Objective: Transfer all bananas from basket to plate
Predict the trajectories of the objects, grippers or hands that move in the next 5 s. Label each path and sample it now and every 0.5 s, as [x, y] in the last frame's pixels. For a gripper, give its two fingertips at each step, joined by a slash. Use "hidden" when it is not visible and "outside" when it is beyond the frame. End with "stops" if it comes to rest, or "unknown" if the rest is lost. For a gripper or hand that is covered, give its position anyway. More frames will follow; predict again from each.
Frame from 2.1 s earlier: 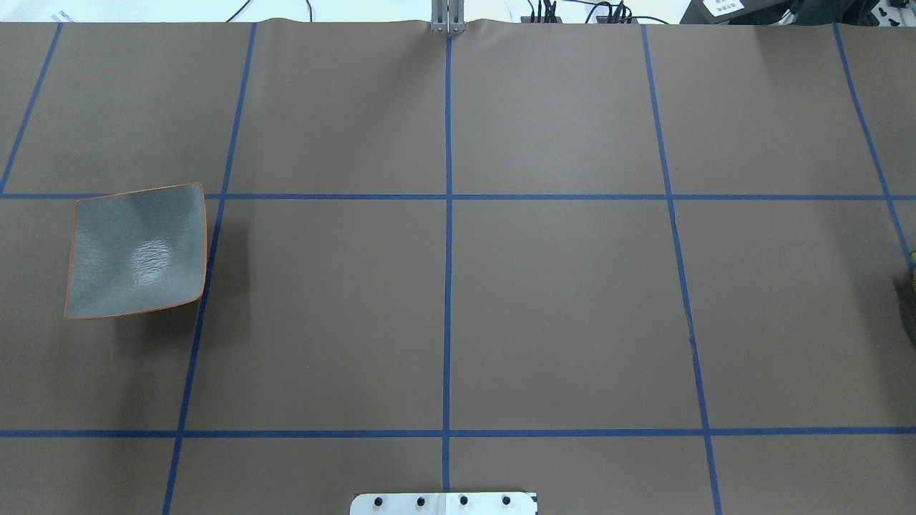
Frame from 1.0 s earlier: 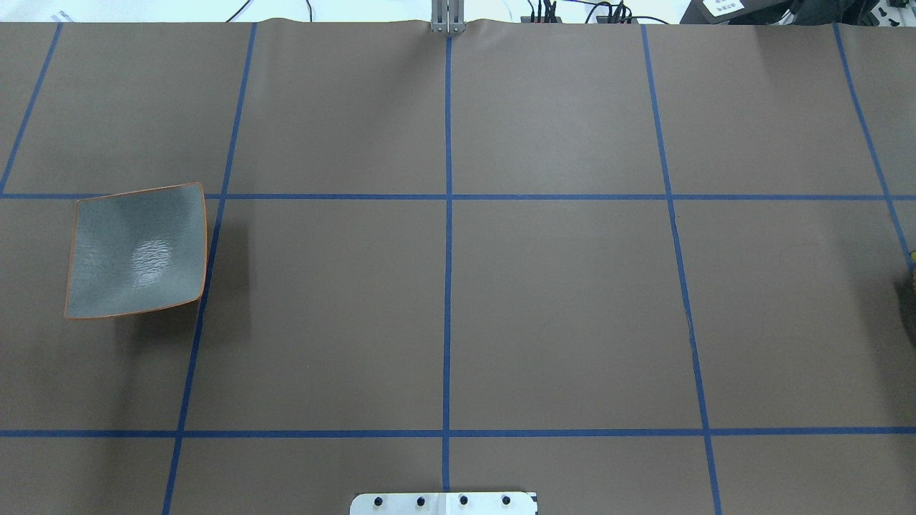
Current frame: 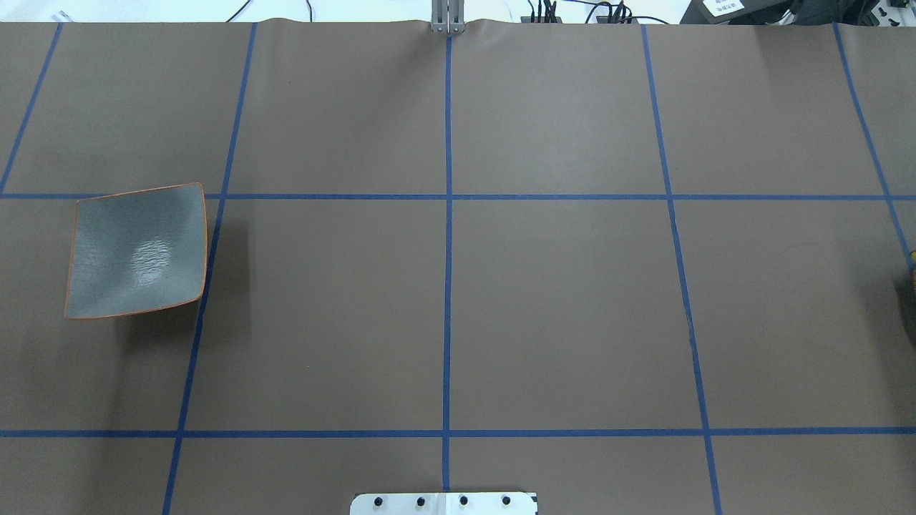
yellow banana: hidden hidden hidden hidden hidden hidden hidden hidden [910, 146] [864, 160] [709, 186]
robot's left gripper: outside outside outside outside outside outside outside outside outside outside [24, 103]/[76, 90]
robot's right gripper: outside outside outside outside outside outside outside outside outside [859, 176]/[879, 174] [687, 191]/[710, 193]

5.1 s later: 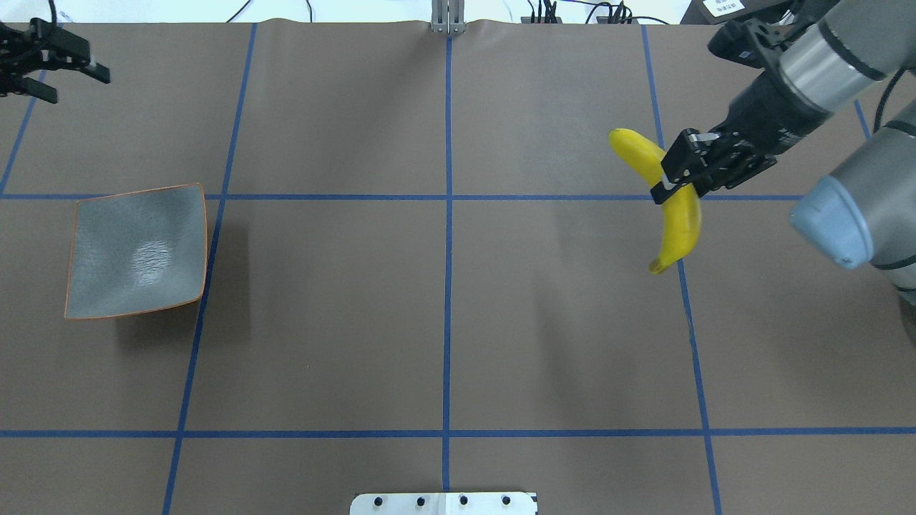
yellow banana: [667, 193] [603, 205] [565, 187] [542, 198] [519, 209] [497, 219] [491, 224] [487, 228] [486, 236] stops
robot's left gripper: [56, 97]/[106, 80] [195, 108]/[237, 74] [323, 155]/[363, 110] [372, 176]/[411, 125] [407, 193]/[448, 144] [437, 190]/[479, 141] [451, 192]/[493, 144] [460, 201]/[500, 157] [474, 205]/[503, 174] [479, 203]/[499, 182] [477, 204]/[497, 183]
robot's right gripper: [656, 200]/[679, 202] [592, 213]/[616, 215] [553, 199]/[577, 199] [497, 218]/[522, 219] [491, 220]/[516, 222] [485, 227]/[510, 229] [477, 235]/[502, 236] [474, 235]/[499, 236] [472, 234]/[498, 236] [472, 233]/[498, 236] [461, 222]/[512, 233]

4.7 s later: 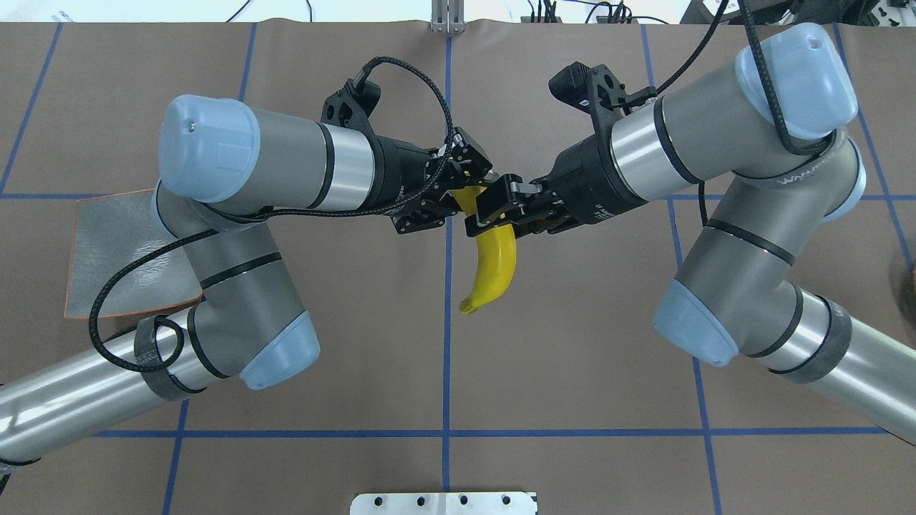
yellow banana: [485, 240] [476, 234] [404, 209] [282, 207] [204, 225] [137, 241] [123, 242] [128, 241] [135, 238] [135, 240] [142, 238]
robot's left gripper: [479, 204]/[498, 183] [471, 201]/[490, 180] [394, 170]/[413, 148] [274, 186]/[296, 167] [186, 216]/[213, 206] [127, 213]/[157, 210] [106, 216]/[136, 214] [103, 217]/[135, 216] [88, 197]/[154, 195] [62, 159]/[132, 157] [65, 151]/[136, 149]
robot's right gripper: [468, 230]/[501, 235] [466, 216]/[519, 229] [549, 174]/[597, 195] [622, 141]/[666, 169] [629, 139]/[672, 168] [629, 138]/[672, 166] [633, 134]/[676, 162] [636, 133]/[679, 160] [646, 126]/[687, 154] [747, 114]/[784, 138] [869, 100]/[912, 123]

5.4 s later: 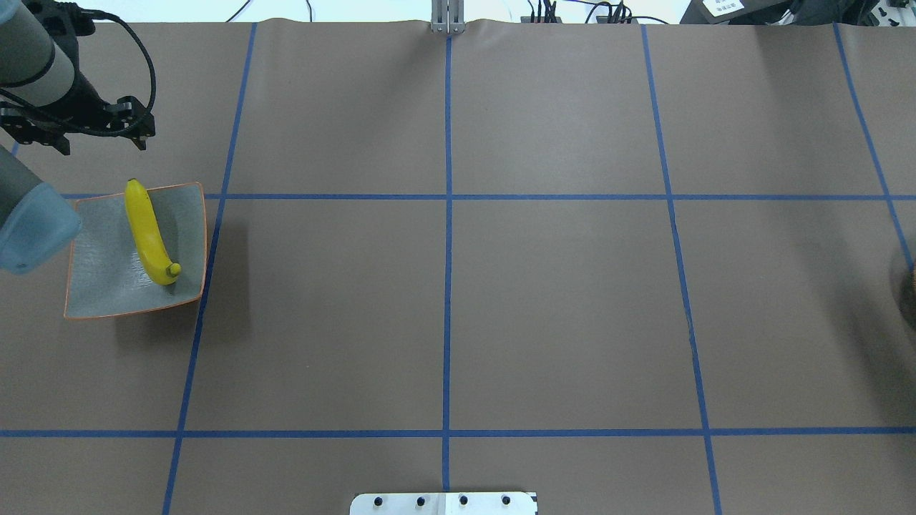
robot's left gripper: [69, 149]/[140, 145] [84, 143]/[153, 137] [102, 145]/[170, 140] [117, 147]/[184, 142] [121, 143]/[189, 138] stops

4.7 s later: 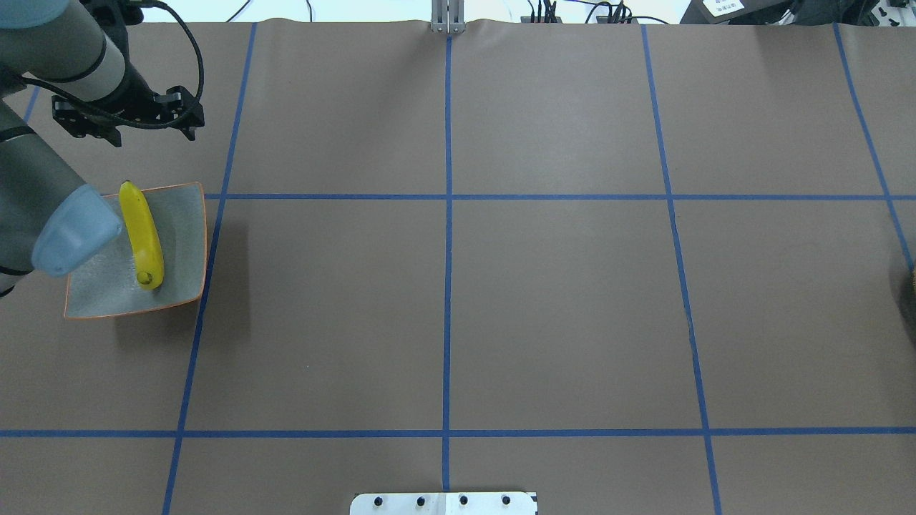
curved yellow banana: hidden hidden hidden [899, 39] [721, 76] [617, 116] [549, 154] [482, 193] [453, 211] stops
robot's left gripper: [121, 141]/[189, 136] [122, 141]/[190, 136] [123, 142]/[191, 137] [130, 136]/[198, 131] [178, 129]/[241, 115] [257, 133]/[310, 100] [317, 152]/[362, 108] [357, 174]/[399, 128] [382, 181]/[425, 135] [393, 190]/[436, 145] [404, 193]/[448, 149]
robot's right gripper: outside outside outside [914, 83]/outside [693, 115]/[718, 119] [574, 174]/[599, 180] [505, 215]/[532, 221] [459, 243]/[488, 247] [447, 250]/[475, 254] stops

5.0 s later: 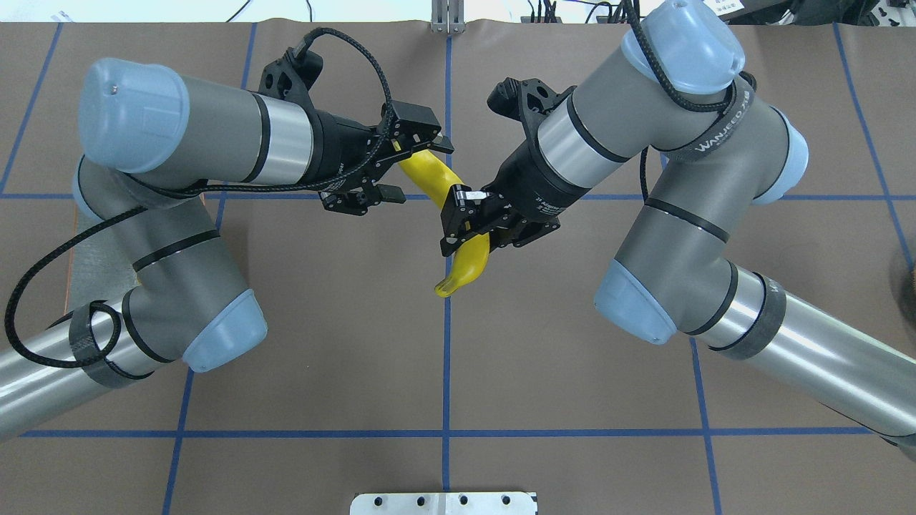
curved yellow banana: [451, 216] [452, 219] [455, 225] [457, 229] [457, 229] [454, 229] [442, 230] [354, 212] [253, 214] [195, 228] [173, 235]
robot's left gripper: [404, 193]/[448, 148] [413, 203]/[456, 161] [422, 206]/[461, 168] [437, 198]/[460, 176] [439, 198]/[461, 177] [436, 199]/[458, 178] [424, 200]/[445, 180] [341, 191]/[361, 171] [243, 192]/[266, 176] [182, 205]/[208, 194] [156, 214]/[183, 206]
robot's right gripper: [445, 252]/[473, 255] [444, 252]/[473, 256] [444, 252]/[473, 256] [444, 253]/[473, 256] [439, 250]/[478, 254] [432, 242]/[490, 251] [442, 217]/[500, 232] [513, 191]/[565, 210] [547, 179]/[598, 200] stops

